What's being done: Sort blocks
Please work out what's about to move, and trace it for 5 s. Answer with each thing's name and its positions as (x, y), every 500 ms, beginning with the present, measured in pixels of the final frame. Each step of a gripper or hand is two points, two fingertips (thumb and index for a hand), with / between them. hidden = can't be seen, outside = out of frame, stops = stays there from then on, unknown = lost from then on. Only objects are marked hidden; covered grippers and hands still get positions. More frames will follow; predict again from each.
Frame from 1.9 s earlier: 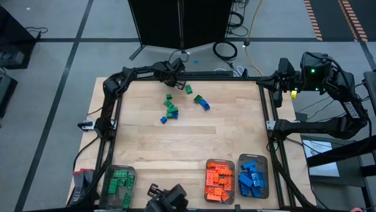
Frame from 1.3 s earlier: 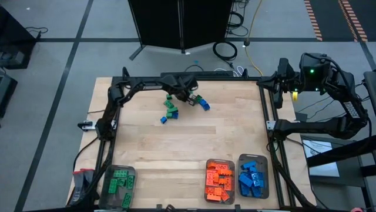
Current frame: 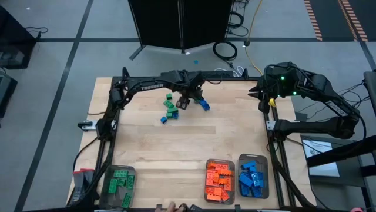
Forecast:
human hand: (182, 208)/(173, 203) (182, 196)/(171, 191) (184, 197)/(170, 188) (186, 198)/(168, 184) (181, 202)/(164, 191) outside outside outside outside outside outside
robot's left gripper: (192, 92)/(189, 100) (188, 87)/(182, 94) (189, 95)/(182, 100) (189, 95)/(183, 100) (186, 95)/(183, 97) (190, 89)/(190, 93) (174, 105)/(177, 109) (165, 135)/(169, 138) (141, 155)/(145, 156) (120, 171)/(124, 172) (119, 183)/(123, 185)
robot's right gripper: (247, 94)/(248, 91) (245, 94)/(247, 87) (245, 93)/(247, 86) (245, 93)/(247, 87) (245, 93)/(247, 87) (245, 93)/(247, 86) (244, 91)/(246, 84) (243, 90)/(244, 83) (241, 89)/(242, 83) (235, 89)/(237, 82) (234, 89)/(236, 82)

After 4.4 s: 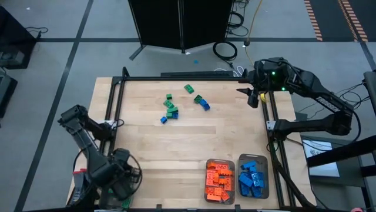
small blue brick: (163, 120) (163, 120) (163, 120) (163, 120) (163, 120) hidden hidden hidden hidden hidden (207, 84)
robot's left gripper: (122, 168)/(126, 170) (119, 181)/(123, 183) (118, 184)/(122, 187) (120, 187)/(130, 193) (138, 159)/(149, 162) (156, 112)/(166, 117) (157, 114)/(166, 118) (164, 117)/(172, 122) (166, 121)/(169, 123) (176, 119)/(178, 120) (206, 90)/(208, 91)

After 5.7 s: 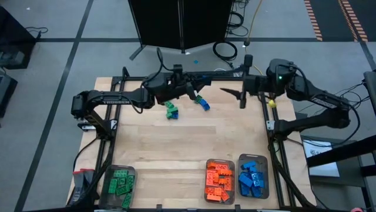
small blue brick: (206, 78) (206, 77) (206, 76) (212, 78) (228, 86) (244, 93) (258, 125) (256, 151) (256, 163) (254, 168) (253, 170)
robot's left gripper: (211, 75)/(212, 77) (210, 72)/(211, 73) (210, 72)/(211, 74) (210, 73)/(211, 74) (211, 74)/(212, 77) (212, 75)/(213, 80) (209, 81)/(212, 85) (208, 81)/(212, 85) (208, 80)/(211, 85) (206, 83)/(210, 88) (202, 82)/(207, 87)
robot's right gripper: (220, 87)/(222, 73) (211, 88)/(213, 70) (206, 86)/(209, 68) (202, 84)/(204, 71) (203, 79)/(205, 72) (231, 78)/(233, 71) (257, 124)/(257, 119) (254, 157)/(253, 153) (255, 167)/(253, 162) (257, 172)/(255, 163) (257, 160)/(256, 152)

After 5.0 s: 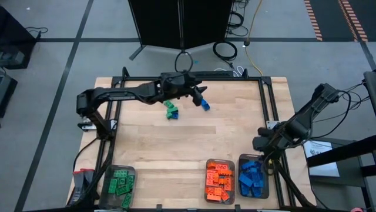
robot's left gripper: (202, 82)/(207, 87) (195, 86)/(200, 91) (184, 78)/(189, 82) (174, 92)/(177, 97) (172, 93)/(175, 99) (168, 92)/(170, 98) (169, 99)/(170, 102) (173, 95)/(175, 98) (177, 92)/(178, 95) (157, 129)/(159, 132) (132, 172)/(133, 175)
robot's right gripper: (257, 160)/(256, 152) (256, 147)/(256, 138) (255, 144)/(255, 135) (254, 142)/(255, 133) (254, 141)/(255, 132) (255, 141)/(255, 132) (254, 141)/(255, 132) (249, 133)/(251, 124) stops

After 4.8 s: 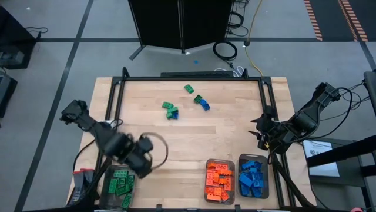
robot's left gripper: (143, 155)/(145, 159) (123, 187)/(124, 190) (110, 196)/(111, 199) (109, 194)/(111, 200) (136, 153)/(141, 157) (168, 115)/(170, 119) (171, 109)/(173, 113) (164, 110)/(168, 116) (164, 110)/(170, 119) (166, 114)/(171, 122) (168, 116)/(170, 119)

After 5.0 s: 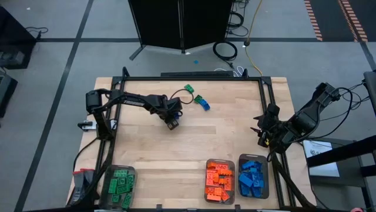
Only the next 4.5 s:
robot's left gripper: (168, 116)/(170, 119) (162, 122)/(163, 124) (147, 150)/(148, 152) (123, 175)/(124, 178) (115, 178)/(117, 185) (128, 155)/(135, 162) (165, 108)/(171, 116) (168, 100)/(172, 108) (171, 103)/(173, 112) (172, 107)/(174, 115)

